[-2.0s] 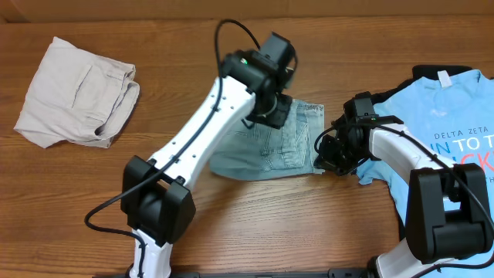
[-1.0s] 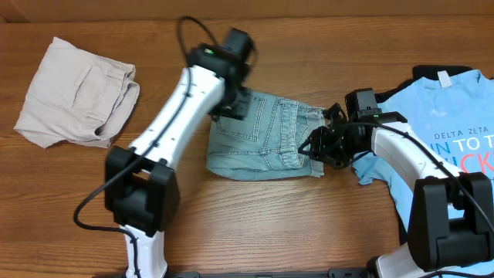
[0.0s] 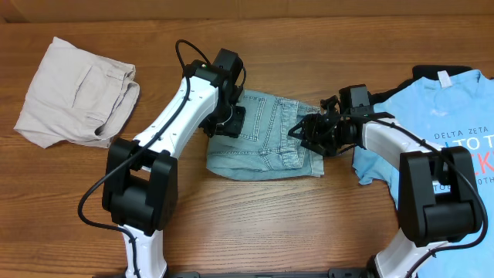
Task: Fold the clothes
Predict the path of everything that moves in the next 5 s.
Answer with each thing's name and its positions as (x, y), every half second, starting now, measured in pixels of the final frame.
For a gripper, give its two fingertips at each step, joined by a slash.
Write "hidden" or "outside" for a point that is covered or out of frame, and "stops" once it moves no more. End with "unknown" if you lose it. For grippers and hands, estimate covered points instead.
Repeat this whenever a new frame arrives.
folded light blue denim shorts: (264, 137) (262, 137) (268, 134) (282, 136) (287, 132) (288, 128) (291, 134) (292, 136) (294, 137) (292, 144) (292, 149)
robot's left gripper: (223, 134)/(237, 136) (221, 134)/(242, 137) (218, 130)/(247, 135) (217, 130)/(248, 134) (214, 130)/(246, 135) (188, 126)/(219, 124) (198, 127)/(229, 126) (215, 126)/(226, 126) (237, 134)/(248, 136) (246, 177)/(248, 177) (234, 154)/(241, 155)
robot's right gripper: (289, 134)/(302, 143) (287, 136)/(287, 136) (282, 114)/(282, 114) (312, 133)/(312, 133) (316, 128)/(316, 128) (300, 101)/(300, 101) (330, 130)/(330, 130) (321, 130)/(327, 131) (318, 155)/(320, 156) stops

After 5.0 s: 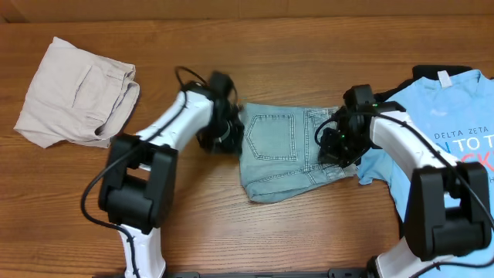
folded light blue denim shorts: (292, 149) (292, 150) (289, 149) (278, 133) (276, 131) (278, 132) (287, 133) (289, 144) (174, 54) (83, 67) (85, 84)
robot's left gripper: (234, 154)/(241, 155) (255, 181)/(258, 181) (242, 196)/(247, 196) (205, 95)/(213, 93) (212, 122)/(247, 115) (240, 157)/(268, 141) (261, 151)/(276, 138) (253, 148)/(257, 146) (151, 53)/(154, 50) (65, 71)/(67, 67) (39, 103)/(61, 72)
robot's right gripper: (320, 159)/(321, 159) (330, 130)/(333, 132) (341, 129)/(344, 131) (310, 125)/(314, 125) (309, 141)/(313, 142) (309, 143)/(313, 144) (310, 144)/(314, 145) (315, 150)/(318, 151) (319, 127)/(322, 127) stops

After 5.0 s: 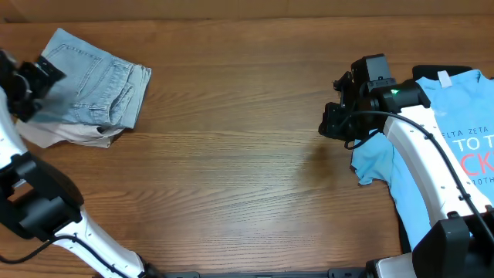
robot's left gripper: (39, 103)/(61, 72) (51, 27)/(89, 22) (72, 64)/(146, 86) (96, 109)/(160, 134) (94, 111)/(159, 137) (93, 111)/(158, 137) (93, 110)/(158, 137) (93, 111)/(158, 137) (93, 111)/(158, 137) (93, 107)/(158, 133) (84, 67)/(153, 87)
robot's right gripper: (319, 130)/(323, 131) (326, 108)/(330, 109) (350, 116)/(394, 108) (349, 128)/(392, 121) (350, 131)/(394, 124) (360, 124)/(414, 103) (337, 164)/(378, 148) (333, 168)/(372, 154) stops

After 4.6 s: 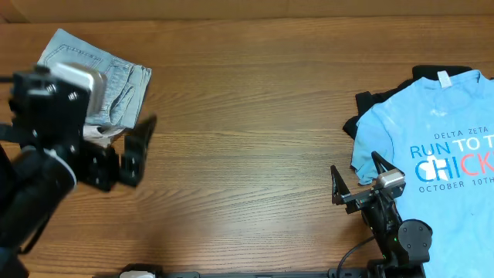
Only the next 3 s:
robot's left gripper: (87, 92)/(154, 118) (87, 84)/(152, 98) (103, 152)/(154, 154) (125, 157)/(168, 158) (132, 164)/(172, 164) stops

